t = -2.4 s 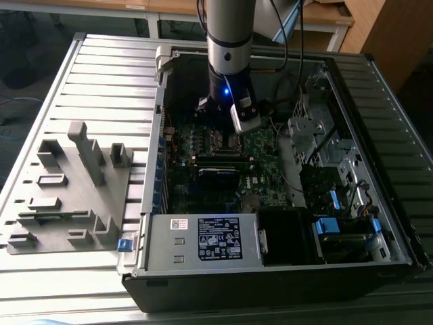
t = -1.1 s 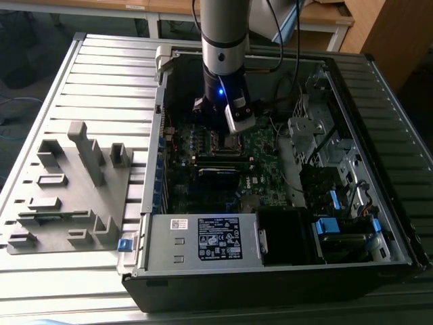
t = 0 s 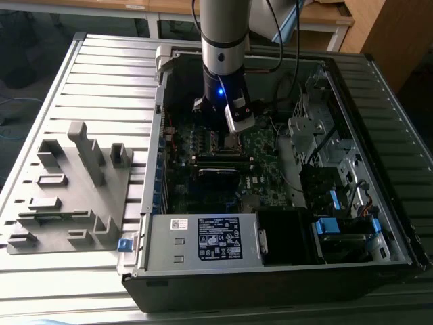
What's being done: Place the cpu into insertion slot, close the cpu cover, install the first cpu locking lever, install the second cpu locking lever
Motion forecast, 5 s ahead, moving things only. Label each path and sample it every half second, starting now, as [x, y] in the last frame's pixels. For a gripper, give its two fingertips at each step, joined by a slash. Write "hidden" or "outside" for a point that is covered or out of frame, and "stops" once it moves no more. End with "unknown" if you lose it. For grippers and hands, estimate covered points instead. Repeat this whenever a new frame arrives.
gripper: [211, 143]/[211, 143] [211, 143]/[210, 143] [209, 143]/[209, 143] [209, 143]/[209, 143] [209, 145]/[208, 145] [207, 147]/[207, 147] [204, 148]/[204, 148] stops

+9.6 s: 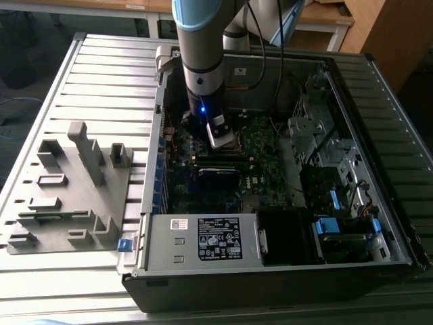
gripper: [201, 150]/[200, 150] [200, 149]/[200, 149] [200, 149]/[200, 149] [200, 145]/[200, 145] [200, 140]/[200, 140] [201, 134]/[200, 134] [202, 133]/[201, 132] [209, 133]/[208, 133] [211, 133]/[211, 133] [211, 136]/[211, 136] [211, 138]/[211, 138]

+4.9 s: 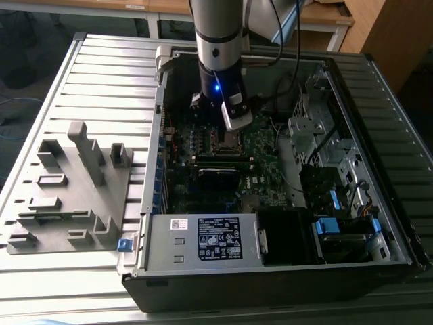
gripper: [211, 138]/[211, 138] [211, 140]/[211, 140] [211, 142]/[210, 142] [209, 142]/[209, 142] [207, 142]/[207, 142] [207, 142]/[207, 142] [207, 143]/[207, 143] [207, 146]/[207, 146] [204, 148]/[204, 148] stops

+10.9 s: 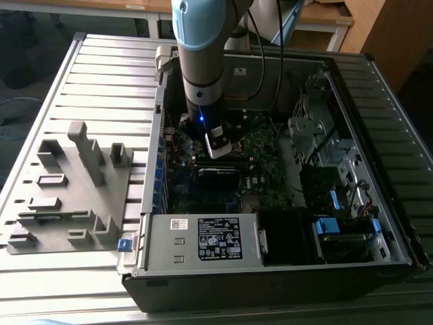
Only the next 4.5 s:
gripper: [197, 150]/[197, 150] [198, 149]/[197, 149] [197, 149]/[197, 149] [198, 145]/[197, 145] [198, 140]/[197, 140] [200, 139]/[200, 139] [210, 139]/[209, 139] [217, 139]/[217, 139] [219, 135]/[218, 135] [219, 135]/[219, 135]

